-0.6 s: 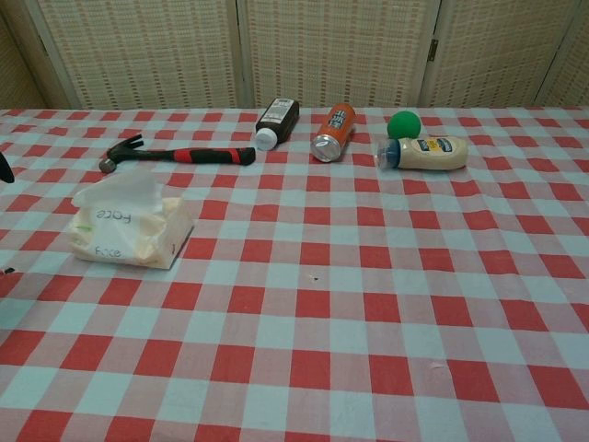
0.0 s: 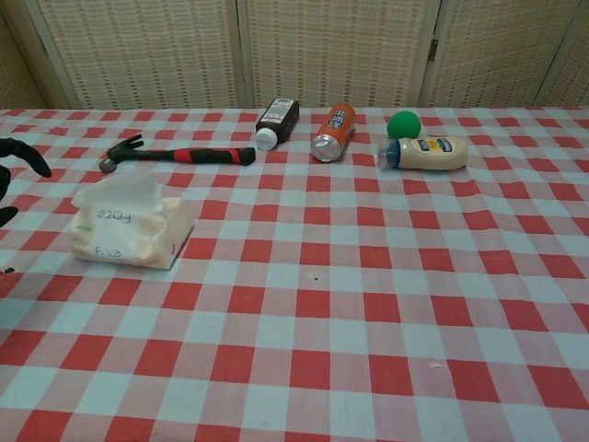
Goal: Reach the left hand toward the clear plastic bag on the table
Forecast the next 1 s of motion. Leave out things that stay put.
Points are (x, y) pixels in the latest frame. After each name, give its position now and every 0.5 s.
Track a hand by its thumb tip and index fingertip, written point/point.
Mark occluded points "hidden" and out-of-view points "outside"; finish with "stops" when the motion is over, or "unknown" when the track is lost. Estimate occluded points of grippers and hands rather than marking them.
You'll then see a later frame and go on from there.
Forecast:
left robot hand: (16, 210)/(48, 175) (93, 203)/(121, 164) (94, 188)/(99, 172)

